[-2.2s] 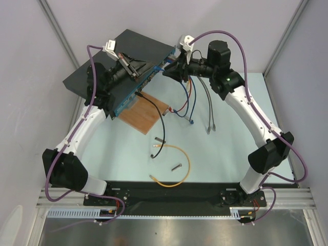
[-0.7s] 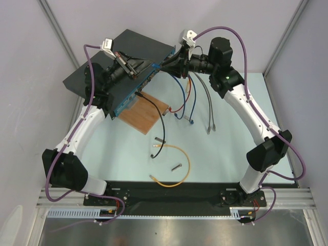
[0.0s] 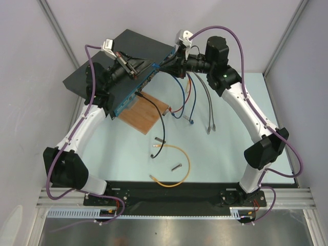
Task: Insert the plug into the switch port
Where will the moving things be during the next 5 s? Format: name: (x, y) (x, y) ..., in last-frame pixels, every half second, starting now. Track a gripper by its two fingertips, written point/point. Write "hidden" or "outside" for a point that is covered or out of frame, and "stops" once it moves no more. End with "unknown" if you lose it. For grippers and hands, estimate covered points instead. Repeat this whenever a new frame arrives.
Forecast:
blue network cable: (175, 90) (181, 81) (185, 81) (186, 82) (185, 81) (184, 80) (184, 81) (183, 82) stops
robot's left gripper: (154, 61)/(154, 61) (143, 60)/(145, 53) (127, 58)/(137, 58) (125, 61)/(136, 62) (125, 60)/(136, 62) (126, 60)/(136, 61) stops
robot's right gripper: (159, 68)/(160, 66) (167, 56)/(167, 56) (176, 66)/(176, 66) (177, 66)/(177, 66) (177, 63)/(177, 63) (176, 63)/(176, 63) (176, 63)/(176, 63) (175, 63)/(175, 63) stops

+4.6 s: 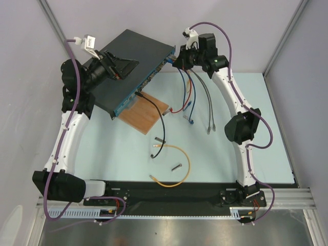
yellow network cable: (173, 167) (173, 167) (173, 167) (173, 167) (173, 167) (173, 167) (173, 167) (172, 168) (187, 148) (197, 140) (193, 143)
robot's left gripper: (128, 60)/(138, 61) (128, 61)/(138, 61) (128, 62)/(138, 62) (128, 64)/(139, 65) (133, 69)/(145, 75) (136, 75)/(147, 85) (133, 79)/(145, 90) (133, 79)/(145, 90) (138, 79)/(149, 90) (163, 91)/(167, 109) (174, 105)/(173, 117)
robot's right gripper: (174, 65)/(174, 65) (173, 63)/(173, 63) (172, 62)/(172, 62) (171, 63)/(178, 60) (192, 102)/(199, 94) (179, 147)/(182, 142) (166, 146)/(168, 141) (167, 146)/(167, 146) (186, 126)/(186, 126) (190, 115)/(190, 115) (184, 118)/(184, 118)

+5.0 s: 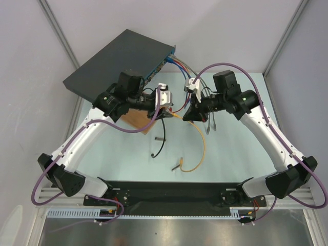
yellow network cable: (192, 143) (196, 139) (215, 111) (215, 114) (215, 116) (211, 114) (198, 98) (189, 92) (185, 91) stops
robot's left gripper: (174, 106)/(173, 116) (175, 112)/(175, 112) (178, 92)/(178, 92) (180, 92)/(180, 92) (180, 93)/(180, 93) (178, 92)/(178, 92) (156, 61)/(162, 63) (138, 58)/(151, 67) (139, 63)/(152, 71) stops
robot's right gripper: (183, 118)/(183, 118) (182, 117)/(184, 107) (190, 95)/(194, 85) (189, 93)/(190, 87) (186, 95)/(186, 91) (186, 92)/(186, 92) (179, 75)/(179, 75) (177, 72)/(177, 72) (174, 69)/(174, 69) stops

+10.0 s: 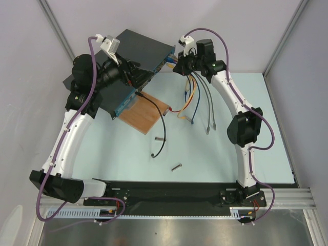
yellow network cable: (186, 91) (186, 89) (186, 87) (187, 87) (188, 86) (190, 86) (189, 88) (189, 88) (191, 87) (189, 88) (188, 89)
robot's right gripper: (175, 70)/(175, 70) (174, 66)/(174, 66) (173, 63)/(173, 63) (171, 63)/(171, 63) (172, 66)/(172, 66) (170, 63)/(170, 63) (172, 66)/(172, 66) (171, 65)/(171, 65) (172, 64)/(172, 64) (172, 67)/(172, 67) (171, 69)/(171, 69)

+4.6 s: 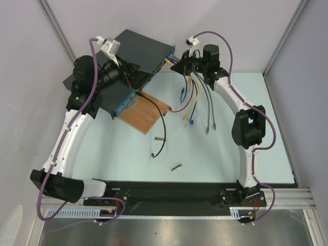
robot's left gripper: (140, 66)/(152, 73) (140, 66)/(152, 73) (141, 66)/(153, 74) (141, 66)/(153, 74) (141, 67)/(152, 74) (140, 68)/(152, 75) (140, 68)/(152, 74) (139, 68)/(151, 74) (139, 68)/(150, 75) (136, 69)/(148, 76) (135, 76)/(147, 87)
robot's right gripper: (171, 68)/(171, 68) (171, 69)/(171, 69) (171, 68)/(171, 68) (171, 68)/(171, 68) (172, 66)/(172, 66) (171, 69)/(171, 69) (172, 68)/(172, 68) (171, 64)/(171, 64) (170, 64)/(170, 64) (165, 69)/(173, 64) (184, 108)/(186, 102)

